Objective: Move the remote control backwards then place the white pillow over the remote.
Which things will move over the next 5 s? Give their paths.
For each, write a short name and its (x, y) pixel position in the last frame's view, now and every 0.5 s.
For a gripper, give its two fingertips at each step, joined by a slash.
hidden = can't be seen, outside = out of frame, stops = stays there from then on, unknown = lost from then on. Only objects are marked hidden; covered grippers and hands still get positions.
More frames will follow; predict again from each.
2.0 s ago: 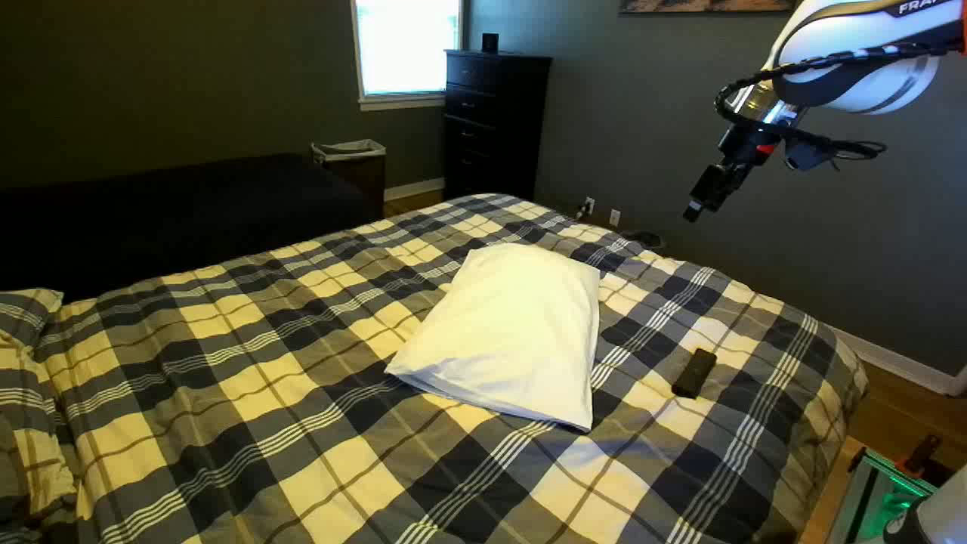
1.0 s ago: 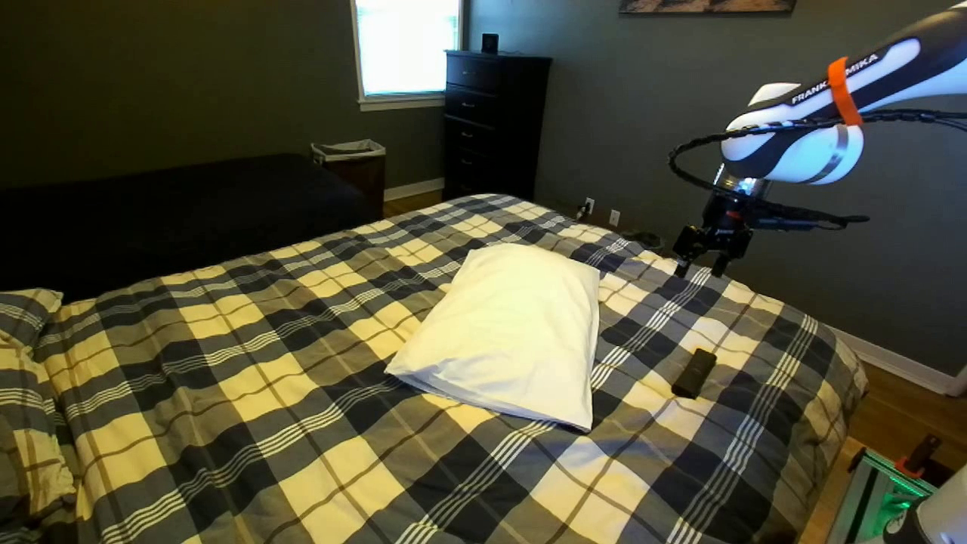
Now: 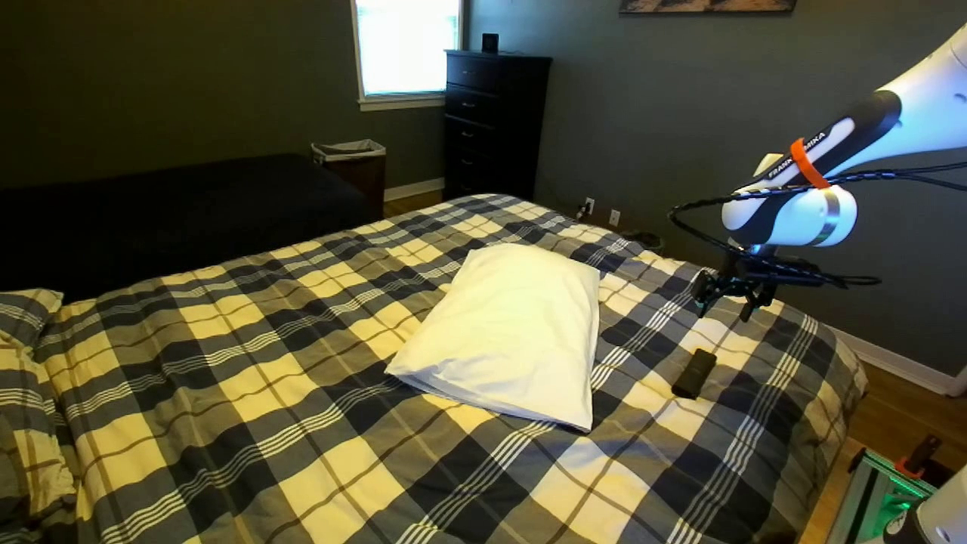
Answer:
black remote control: (694, 373) (694, 373) (694, 373) (694, 373) (693, 374) (692, 375) (685, 370) (656, 347) (639, 340) (633, 345) (624, 355)
gripper: (742, 319)/(702, 316) (743, 336)/(701, 331) (740, 357)/(699, 349) (725, 371)/(686, 362) (720, 377)/(682, 367) (707, 377)/(680, 369) (697, 371)/(676, 364) (664, 346)/(644, 340) (648, 343)/(629, 336) (652, 343)/(625, 332) (646, 320)/(614, 305)

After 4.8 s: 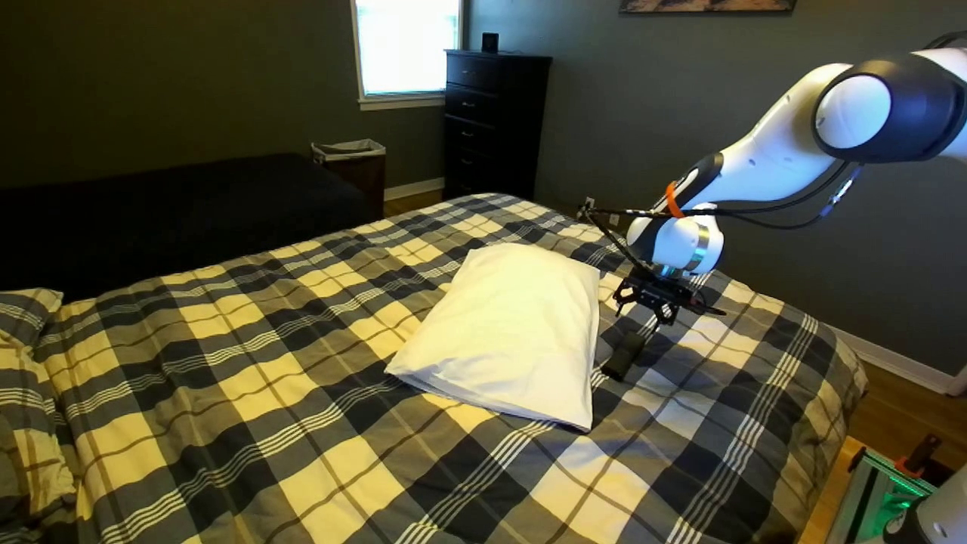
white pillow: (509, 332) (509, 332) (509, 332) (509, 332) (509, 332) (509, 333) (514, 334) (520, 335) (534, 339) (554, 346) (578, 355)
gripper: (652, 332)/(620, 317) (632, 304)/(600, 290) (608, 296)/(577, 287) (605, 318)/(573, 311) (595, 327)/(569, 319) (578, 327)/(570, 323) (580, 321)/(577, 319) (591, 312)/(588, 311) (613, 309)/(609, 307) (634, 313)/(630, 311) (662, 321)/(658, 319)

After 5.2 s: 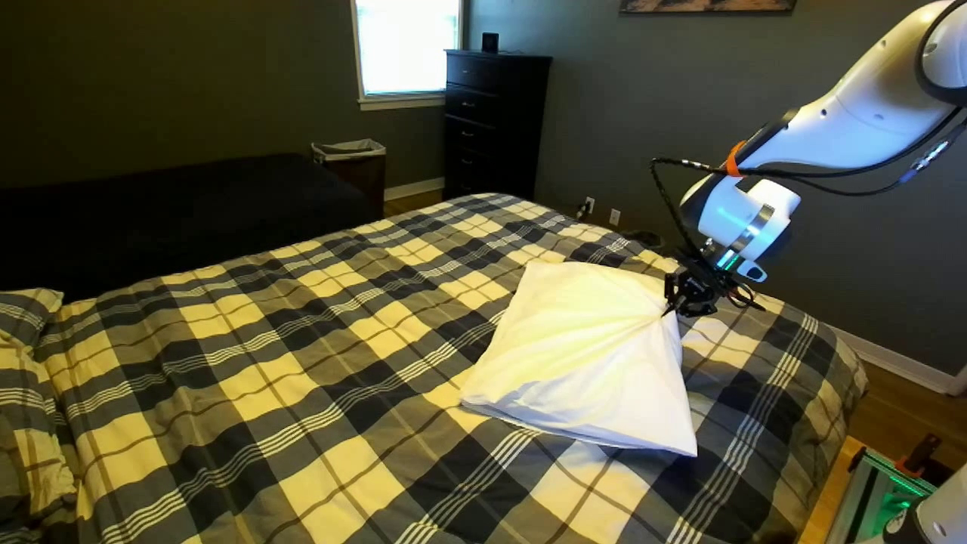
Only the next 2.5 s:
gripper: (669, 323)/(666, 320) (680, 325)/(677, 322) (694, 317)/(675, 299) (702, 302)/(667, 284) (702, 290)/(665, 281) (707, 283)/(672, 281)

